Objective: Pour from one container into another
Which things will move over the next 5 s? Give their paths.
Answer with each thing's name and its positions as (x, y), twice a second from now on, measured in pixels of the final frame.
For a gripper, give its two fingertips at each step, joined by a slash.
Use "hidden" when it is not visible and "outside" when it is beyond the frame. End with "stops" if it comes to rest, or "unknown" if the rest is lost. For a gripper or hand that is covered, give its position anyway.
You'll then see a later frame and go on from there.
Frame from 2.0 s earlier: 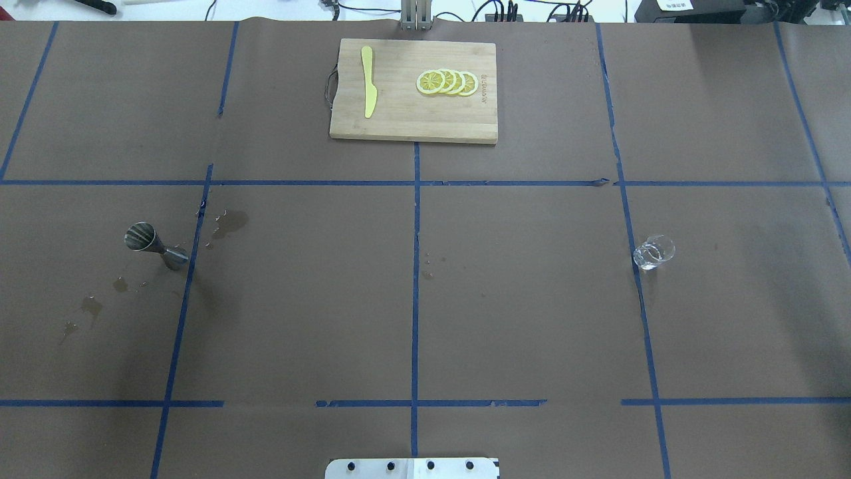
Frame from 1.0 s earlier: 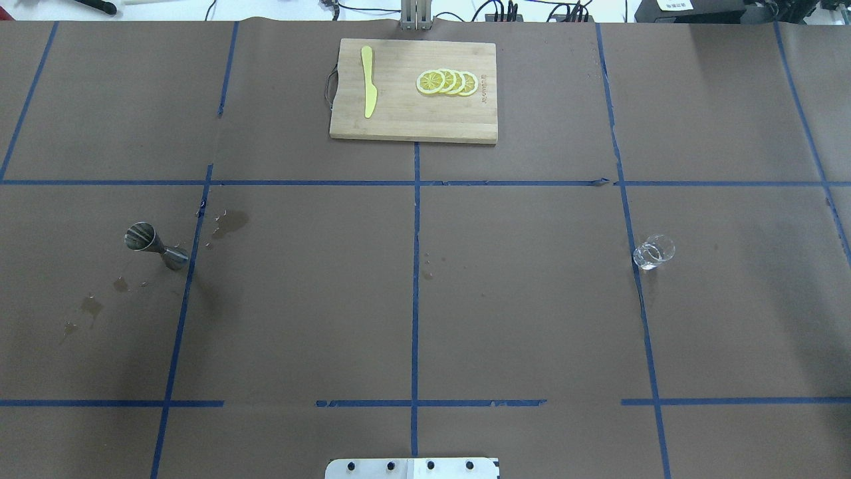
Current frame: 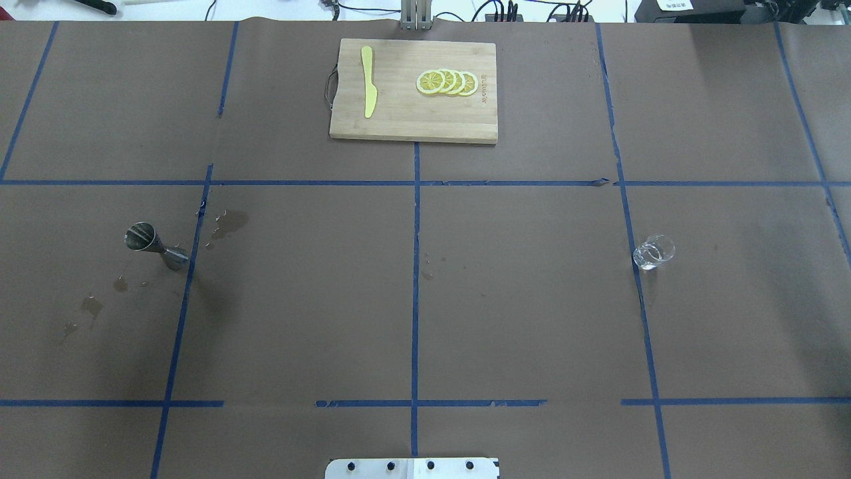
robot's left gripper: outside outside outside (39, 189)/(87, 198) (102, 213)/(154, 218) (110, 230)/(162, 225) (96, 240)/(149, 230) (104, 242)/(159, 236) (125, 246)/(178, 241) (127, 251)/(178, 246) (132, 250)/(176, 246)

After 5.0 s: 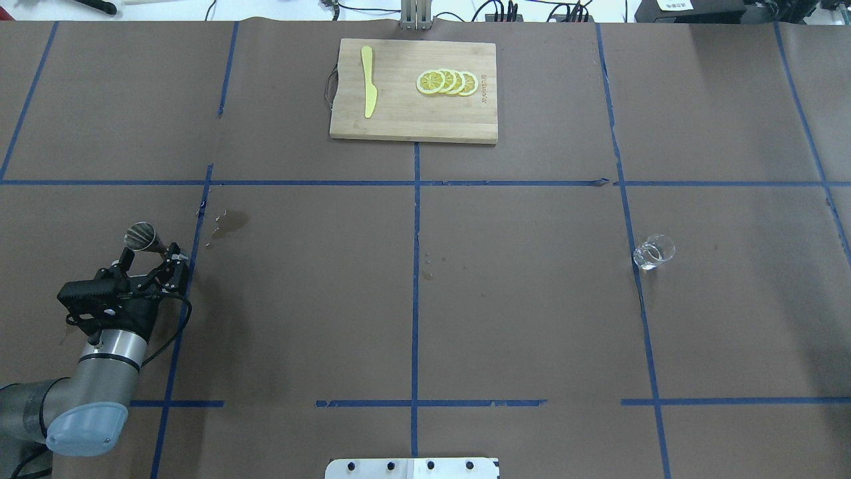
steel jigger: (157, 246) (157, 246) (157, 246) (155, 246) (154, 244) (156, 242) (157, 231) (165, 228) (177, 223) (242, 238) (304, 257)
robot's left gripper: (132, 250)/(176, 246) (139, 248)/(173, 245) (144, 248)/(174, 245) (149, 248)/(172, 246) (155, 246)/(167, 245) (158, 244)/(169, 243) (160, 233)/(172, 233) (173, 225)/(185, 225) (181, 220)/(194, 221) (246, 235)/(259, 238) (309, 258)/(321, 263)
robot's right gripper: outside outside outside outside outside outside outside outside (820, 236)/outside (768, 236)/(805, 224) (719, 235)/(758, 222)

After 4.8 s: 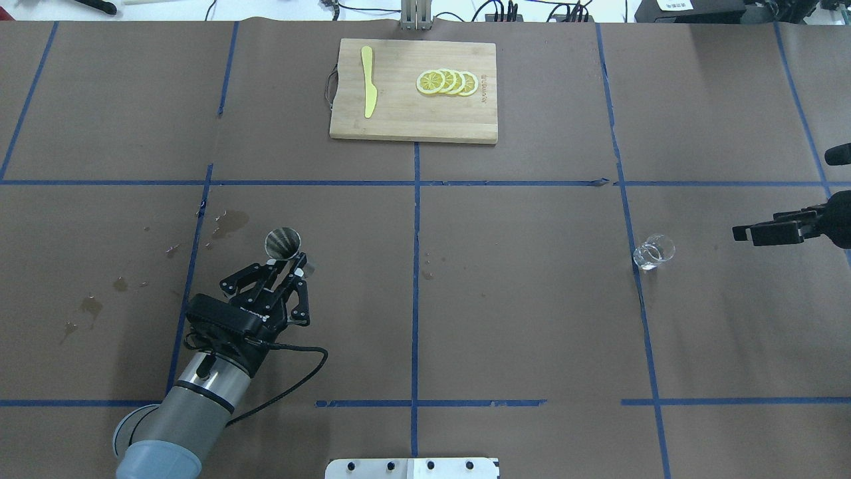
steel jigger: (289, 251) (331, 268) (343, 269) stops
robot's left gripper: (292, 251)/(304, 255) (335, 271)/(346, 276) (347, 271)/(358, 277) stops
robot's right gripper: (733, 233)/(771, 220) (700, 243)/(741, 232) (679, 269)/(727, 256) (650, 286)/(701, 276) (627, 273)/(675, 270) (611, 268)/(658, 267) (615, 265)/(661, 264) (622, 256)/(665, 256) (623, 255)/(667, 255) stops

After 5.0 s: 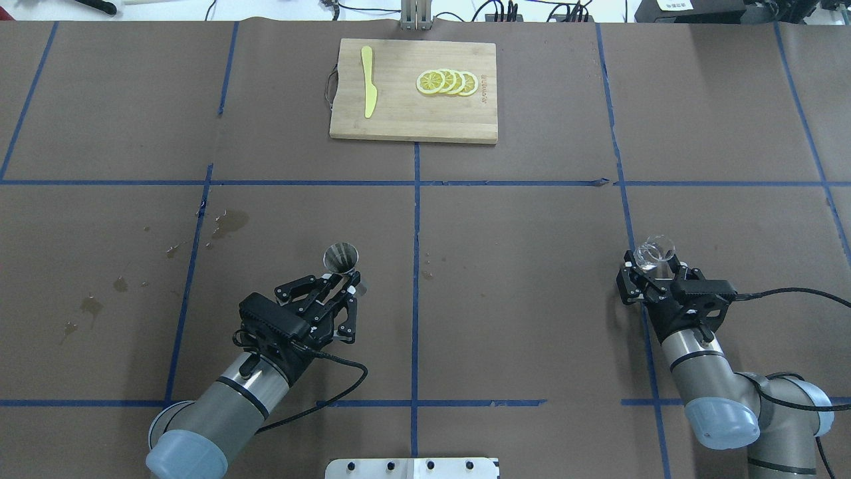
steel jigger: (344, 267) (344, 267) (347, 269) (350, 270) (355, 271) (362, 271) (370, 270) (389, 268) (397, 267) (404, 267) (408, 267)
small clear glass cup: (654, 253) (654, 253) (629, 251) (599, 250) (566, 249) (525, 250) (485, 252) (477, 256) (459, 249) (445, 240) (435, 231)
robot's left gripper: (348, 269)/(358, 275) (347, 269)/(358, 275) (348, 269)/(359, 275) (350, 271)/(361, 277) (361, 274)/(372, 280) (363, 277)/(374, 283) (374, 268)/(385, 274) (394, 267)/(405, 273) (399, 267)/(409, 273) (408, 268)/(418, 275) (414, 269)/(425, 275)
robot's right gripper: (627, 251)/(667, 252) (634, 249)/(659, 249) (628, 246)/(654, 246) (588, 244)/(614, 241) (526, 251)/(554, 246) (487, 254)/(519, 246) (461, 258)/(494, 247) (451, 262)/(484, 249) (439, 254)/(471, 239) (432, 248)/(463, 231) (426, 239)/(455, 221)

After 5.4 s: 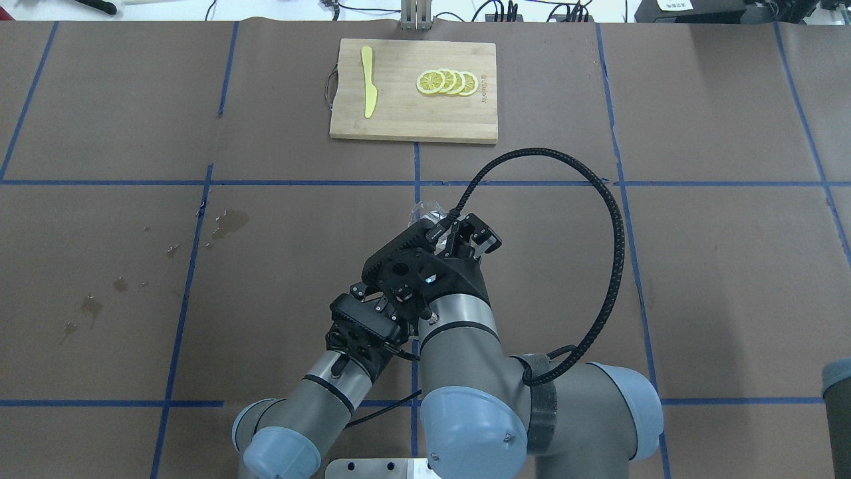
small clear glass cup: (429, 222) (431, 210) (431, 214) (432, 222) (435, 224) (435, 225) (436, 222) (440, 218) (444, 216) stops
robot's right gripper: (425, 230)/(451, 209) (430, 217)/(454, 194) (432, 221)/(454, 197) (434, 231)/(456, 208) (436, 231)/(456, 206) (437, 231)/(454, 204) (441, 226)/(455, 199) (448, 220)/(459, 193) (454, 218)/(463, 190) stops

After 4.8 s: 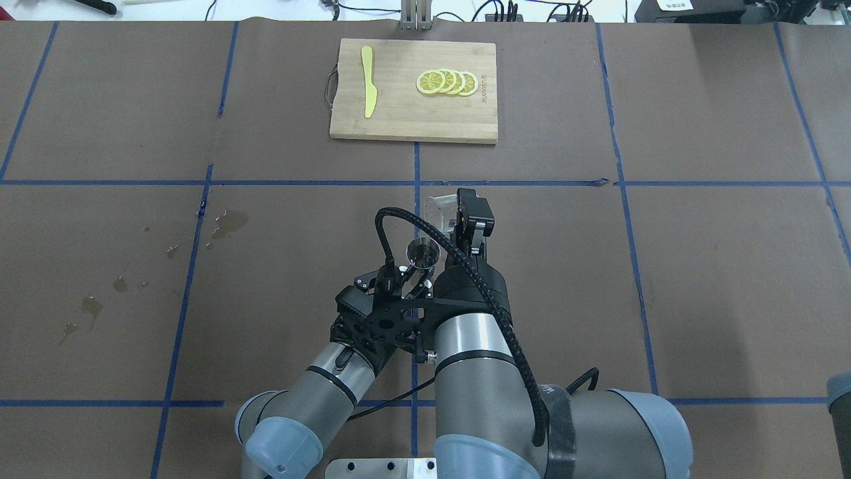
steel jigger: (423, 262) (423, 262) (423, 262) (421, 261) (406, 251) (341, 233) (257, 221) (119, 222) (59, 237) (47, 244) (49, 247)
small clear glass cup: (445, 214) (446, 214) (447, 213) (448, 214) (465, 220) (519, 235) (560, 246) (595, 254) stops
robot's left gripper: (421, 263)/(432, 270) (422, 264)/(433, 271) (421, 264)/(432, 271) (421, 263)/(431, 270) (406, 252)/(417, 258) (345, 231)/(356, 237) (232, 219)/(243, 224) (114, 220)/(125, 224) (62, 237)/(73, 239) (53, 243)/(64, 246) (57, 247)/(68, 249)
robot's right gripper: (456, 217)/(462, 188) (457, 215)/(462, 186) (456, 215)/(462, 185) (452, 219)/(466, 191) (462, 229)/(492, 208) (503, 242)/(538, 231) (560, 255)/(593, 247) (572, 258)/(604, 252) stops

